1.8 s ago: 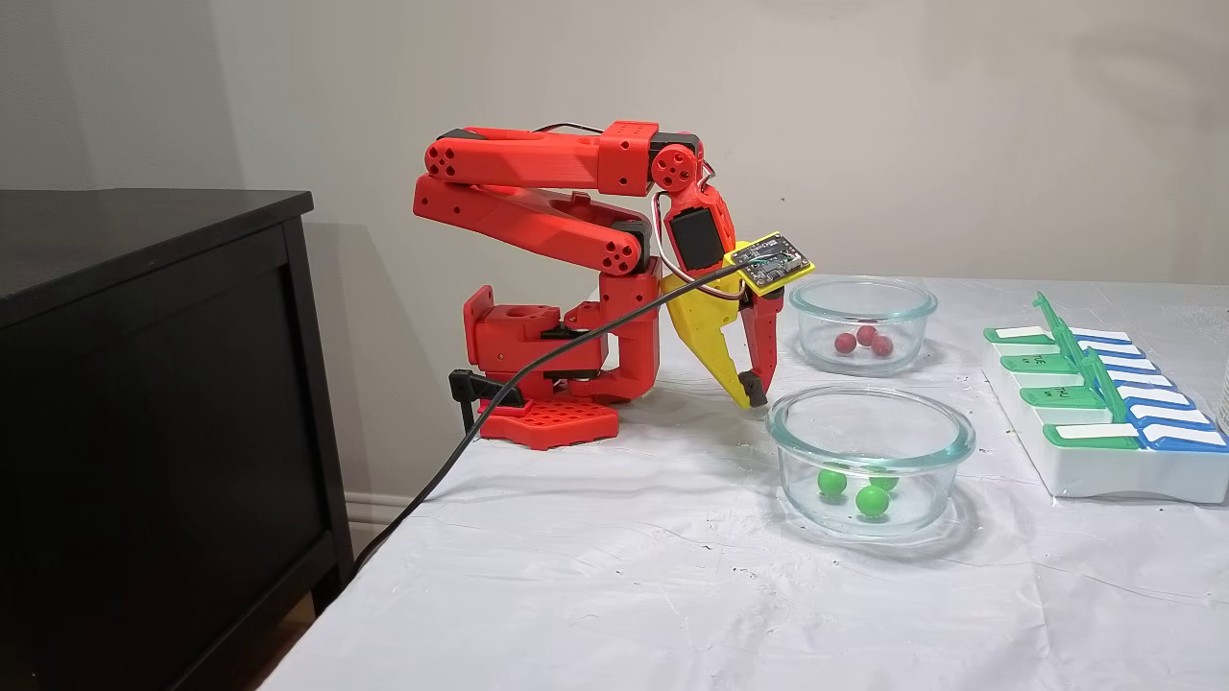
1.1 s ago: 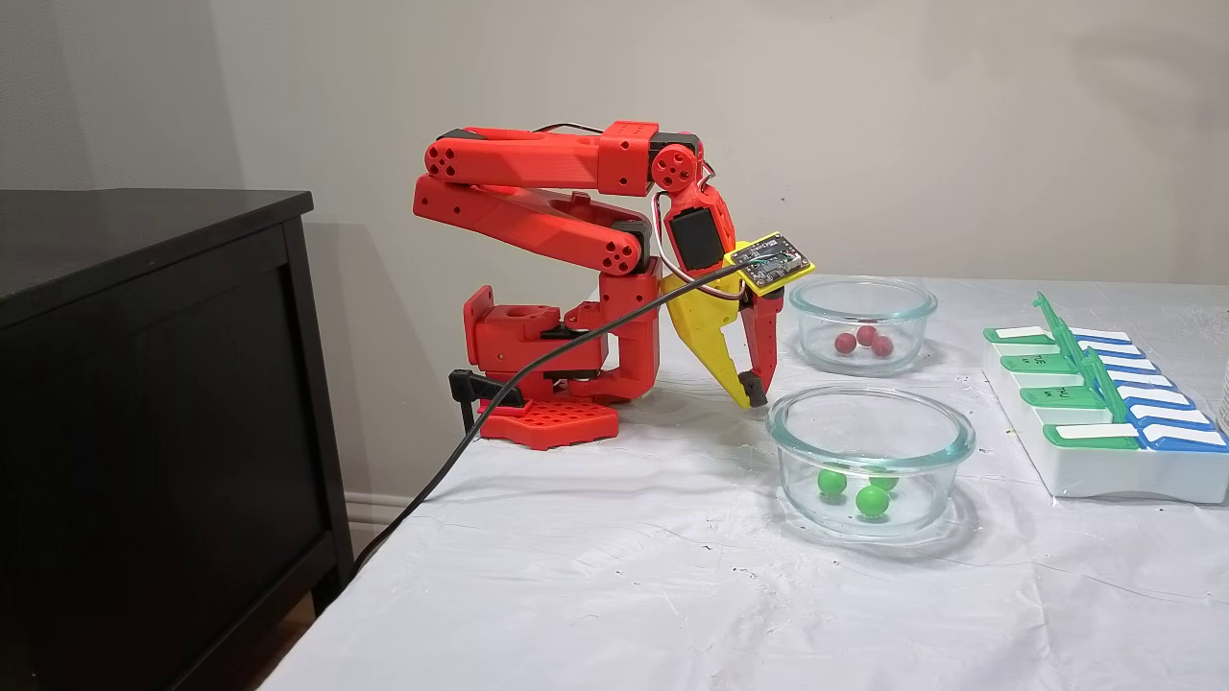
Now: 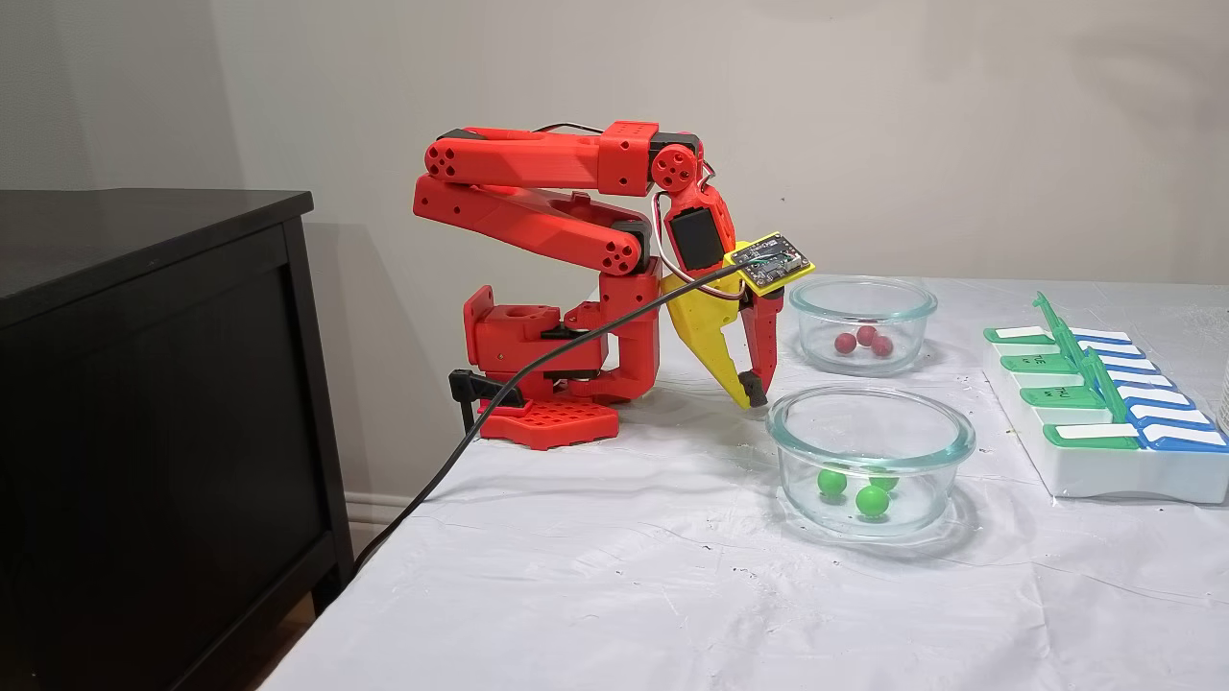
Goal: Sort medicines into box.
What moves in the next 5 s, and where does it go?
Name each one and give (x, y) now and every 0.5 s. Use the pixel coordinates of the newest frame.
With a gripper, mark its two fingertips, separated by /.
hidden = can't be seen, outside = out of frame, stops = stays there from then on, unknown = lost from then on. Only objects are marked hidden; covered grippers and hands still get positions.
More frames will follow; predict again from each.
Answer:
yellow and red gripper: (745, 407)/(761, 401) (745, 407)/(761, 401) (749, 405)/(764, 399) (763, 379)/(777, 372) (777, 353)/(790, 344) (791, 326)/(803, 317) (828, 159)/(839, 144) (844, 231)/(857, 222) (868, 269)/(883, 263) (866, 290)/(881, 284) (845, 313)/(862, 307)

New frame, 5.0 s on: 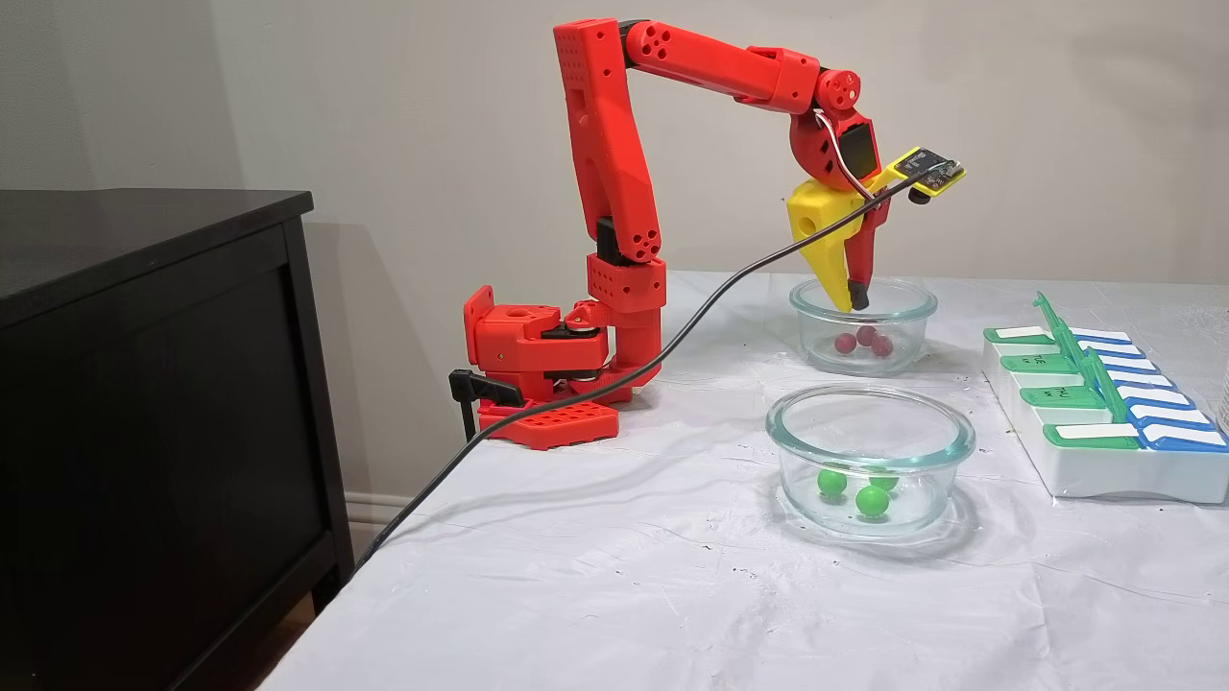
red ball: (866, 334) (866, 334) (866, 334) (867, 334) (867, 334) (855, 334) (844, 335) (839, 336) (848, 329) (889, 297) (931, 265)
yellow and red gripper: (845, 313)/(862, 307) (845, 319)/(865, 308) (845, 326)/(865, 313) (846, 334)/(865, 321) (850, 336)/(870, 325) (841, 338)/(864, 326) (831, 338)/(856, 326) (826, 339)/(849, 331) (834, 336)/(856, 329) (876, 306)/(899, 297) (918, 276)/(943, 265)

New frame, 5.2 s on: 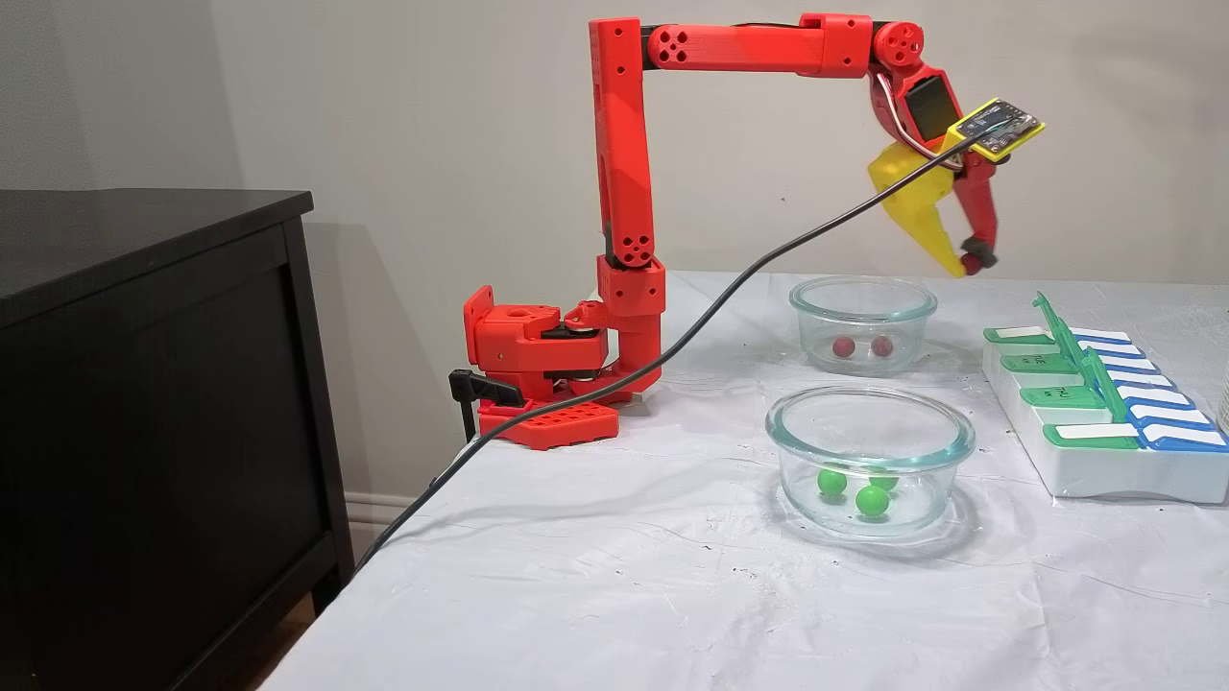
red ball: (972, 263) (997, 313) (1024, 344) hidden hidden hidden hidden hidden hidden hidden hidden
yellow and red gripper: (960, 276)/(987, 263) (985, 324)/(1012, 313) (1012, 353)/(1039, 342) (1008, 355)/(1047, 328) (928, 296)/(946, 289) (860, 280)/(876, 273) (844, 308)/(862, 302) (828, 336)/(849, 332) (832, 352)/(853, 342) (834, 357)/(855, 346) (840, 344)/(860, 332)

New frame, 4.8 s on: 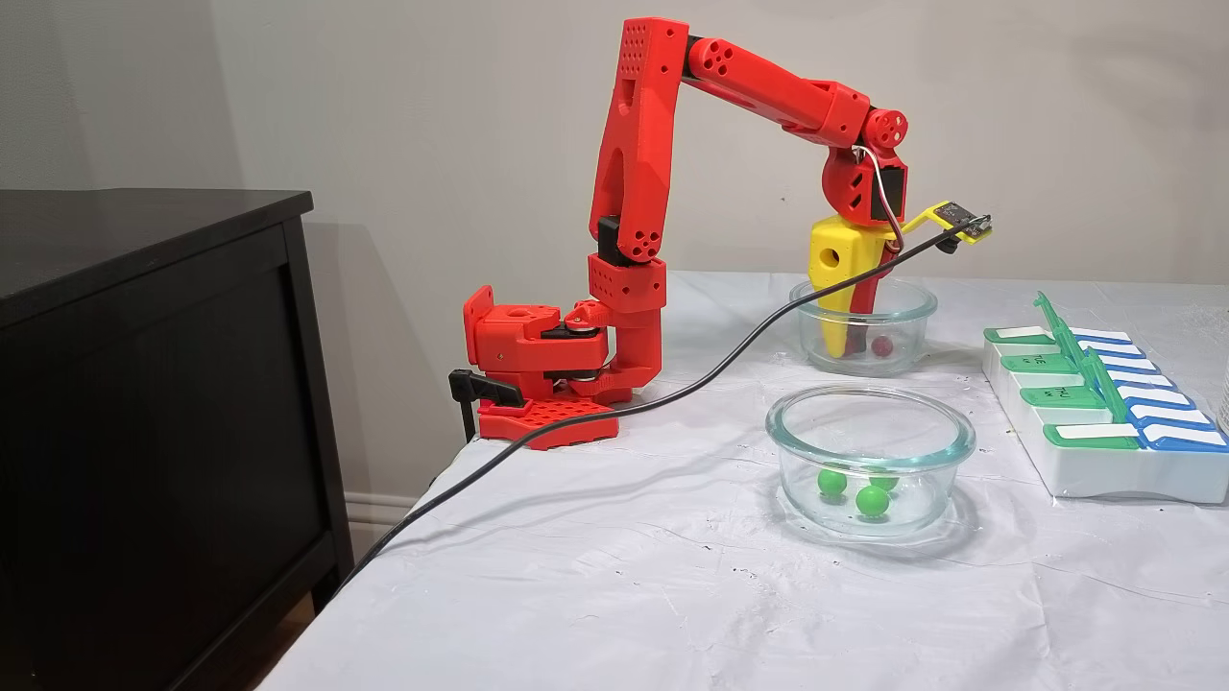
red ball: (843, 345) (857, 307) (891, 263) (989, 299) (1022, 367) (1030, 379) hidden hidden hidden hidden hidden
yellow and red gripper: (835, 359)/(855, 347) (847, 321)/(868, 309) (879, 278)/(904, 267) (975, 317)/(1008, 303) (1010, 382)/(1043, 370) (1020, 383)/(1060, 368) (1025, 384)/(1066, 367) (977, 296)/(995, 286) (899, 302)/(919, 291) (865, 316)/(886, 303) (866, 337)/(885, 319)

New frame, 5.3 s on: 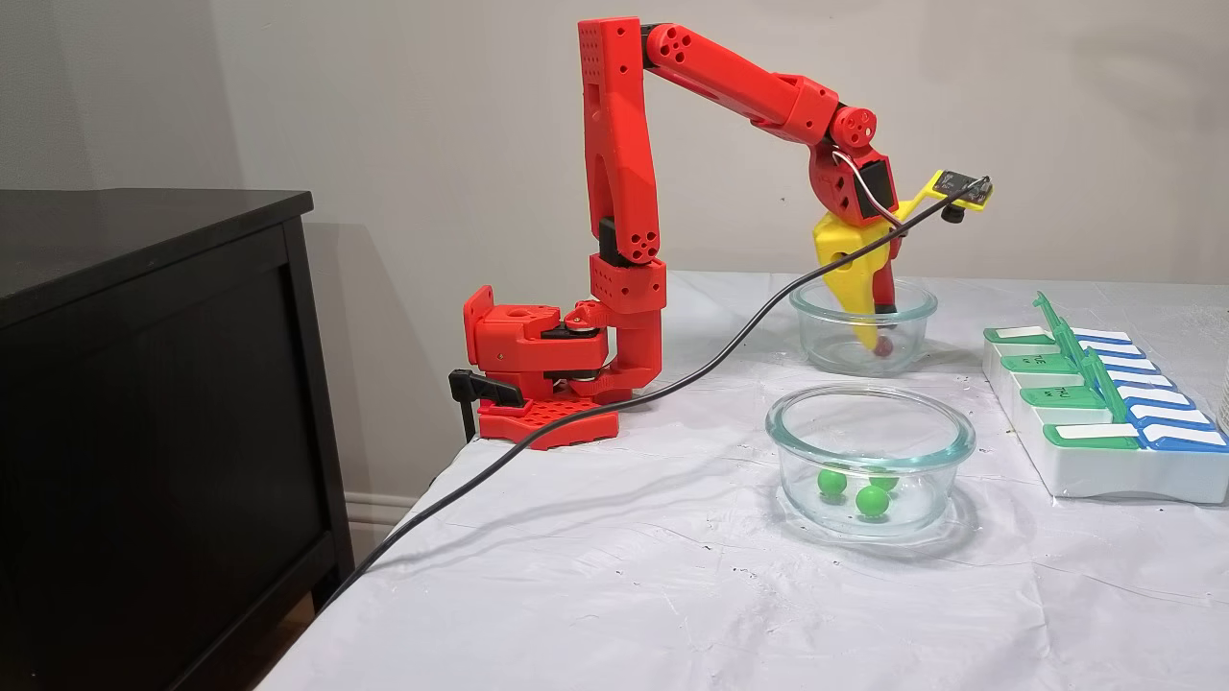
red ball: (881, 345) (881, 345) (881, 345) (874, 288) (953, 302) (1019, 334) (1045, 392) (1066, 395) hidden hidden hidden
yellow and red gripper: (870, 349)/(887, 326) (875, 358)/(887, 341) (877, 359)/(887, 347) (863, 302)/(884, 288) (940, 319)/(967, 302) (1003, 352)/(1037, 334) (1028, 405)/(1064, 390) (1049, 411)/(1086, 393) (1054, 418)/(1101, 393) (1008, 384)/(1029, 374) (902, 390)/(920, 383)

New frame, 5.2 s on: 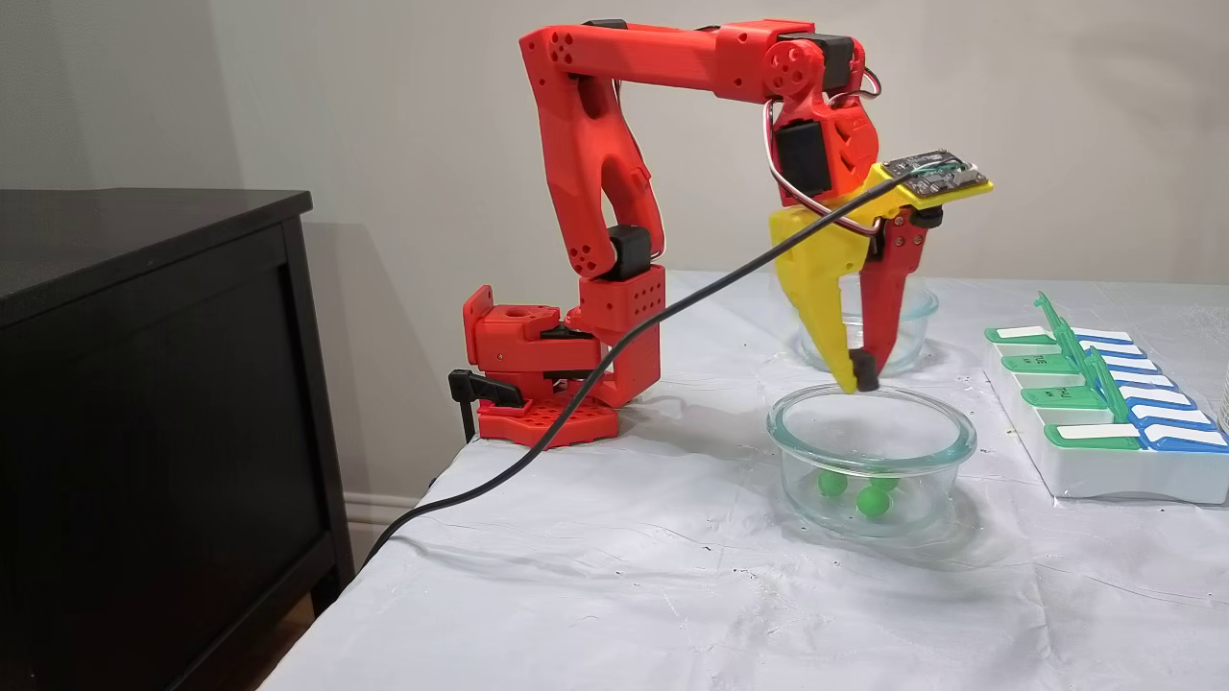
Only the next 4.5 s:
yellow and red gripper: (851, 393)/(868, 388) (818, 426)/(849, 420) (808, 445)/(851, 436) (811, 460)/(851, 447) (813, 475)/(852, 458) (815, 486)/(852, 466) (817, 493)/(851, 470) (816, 496)/(847, 476) (815, 499)/(841, 483) (813, 498)/(837, 483)

